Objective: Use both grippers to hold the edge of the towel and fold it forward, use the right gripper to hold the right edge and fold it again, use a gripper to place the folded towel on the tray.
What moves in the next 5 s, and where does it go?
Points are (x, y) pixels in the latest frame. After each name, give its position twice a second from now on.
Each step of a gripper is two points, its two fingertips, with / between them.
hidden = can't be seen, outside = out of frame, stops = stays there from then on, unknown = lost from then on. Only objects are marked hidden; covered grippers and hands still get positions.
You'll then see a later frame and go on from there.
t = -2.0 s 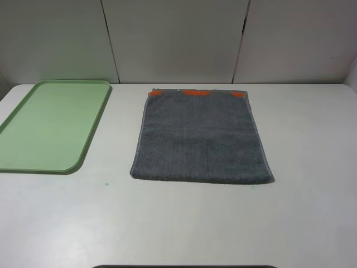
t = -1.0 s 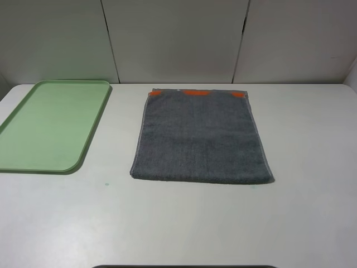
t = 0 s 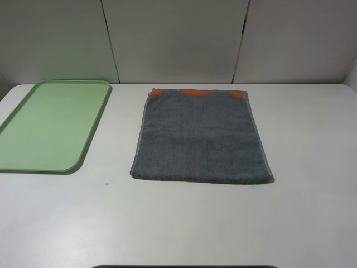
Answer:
left gripper: outside outside outside outside outside (20, 193)/(20, 100) (71, 190)/(69, 105) (113, 199)/(110, 124) (123, 197)/(128, 133) (138, 189)/(146, 130) (130, 175)/(131, 119)
right gripper: outside outside outside outside (337, 165)/(356, 112) (308, 168)/(324, 115) (300, 170)/(305, 117) (292, 171)/(295, 122) (287, 166)/(292, 118) (286, 165)/(292, 117) (285, 162)/(291, 115)

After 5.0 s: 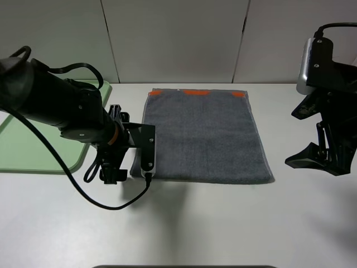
left gripper: (129, 174)/(129, 118) (132, 176)/(133, 120) (130, 182)/(133, 125) (135, 180)/(138, 124) (139, 179)/(141, 123) (140, 179)/(142, 123) (140, 179)/(142, 123) (140, 179)/(142, 123) (140, 177)/(142, 135) (140, 175)/(141, 157) (140, 172)/(140, 164)
right gripper: (285, 162)/(291, 114) (285, 161)/(291, 113) (284, 159)/(291, 111) (284, 159)/(291, 111) (281, 166)/(286, 120) (269, 178)/(270, 135) (252, 189)/(250, 149) (250, 196)/(249, 157) (250, 195)/(249, 163) (251, 189)/(250, 169) (252, 184)/(251, 171)

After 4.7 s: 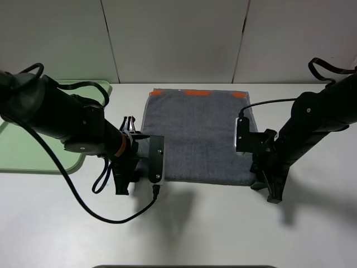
gray towel with orange patches: (200, 137) (200, 137) (199, 137) (199, 135) (200, 129) (202, 129) (206, 135) (201, 140) (195, 145) stops
left gripper: (140, 174)/(141, 165) (140, 171)/(140, 164) (139, 169)/(140, 164) (139, 164)/(139, 160) (137, 151)/(137, 147) (134, 145)/(135, 141) (131, 142)/(131, 137) (121, 138)/(121, 133) (112, 133)/(111, 129) (120, 127)/(119, 123) (132, 121)/(131, 117)
right gripper: (251, 186)/(250, 171) (252, 183)/(252, 171) (253, 180)/(254, 172) (255, 175)/(256, 170) (259, 162)/(261, 158) (271, 150)/(272, 146) (282, 141)/(284, 136) (273, 141)/(275, 136) (264, 141)/(266, 136) (263, 132)/(265, 128) (263, 123)/(264, 119)

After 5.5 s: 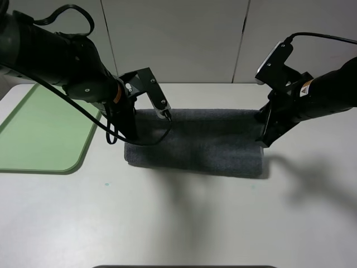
left gripper: (134, 118)/(133, 114) (134, 114)/(133, 110) (138, 120)/(129, 105) (142, 126)/(126, 102) stops
right gripper: (255, 118)/(257, 114) (254, 116)/(256, 112) (248, 121)/(262, 108) (243, 126)/(267, 105) (242, 127)/(267, 105) (243, 126)/(269, 105) outside outside outside outside outside

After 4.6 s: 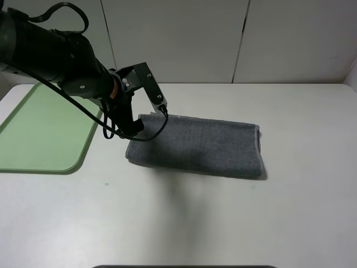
gray towel with orange patches: (195, 146) (195, 146) (195, 146) (195, 146) (195, 146) (195, 146) (195, 146) (194, 146) (194, 146) (180, 143) (163, 140)
left gripper: (142, 126)/(126, 102) (142, 125)/(125, 101) (143, 120)/(120, 97) (145, 116)/(108, 104) (147, 128)/(101, 122) (152, 141)/(110, 136) (156, 146)/(115, 141) (146, 144)/(130, 142) (140, 143)/(136, 142) (130, 132)/(126, 131) (116, 119)/(112, 118)

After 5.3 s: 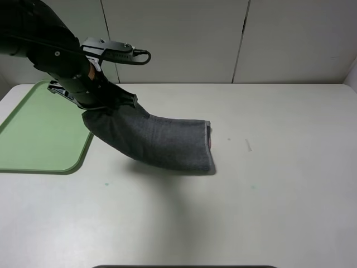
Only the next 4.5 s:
gray towel with orange patches: (153, 137) (159, 134) (167, 133) (175, 139) (178, 143) (182, 144) (186, 144) stops
left gripper: (108, 111)/(104, 109) (128, 104)/(123, 103) (150, 106)/(145, 105) (172, 130)/(168, 128) (186, 142)/(182, 140) (199, 147)/(187, 143) (210, 151)/(175, 140) (201, 151)/(161, 140) (189, 149)/(147, 142) (176, 148)/(133, 143)

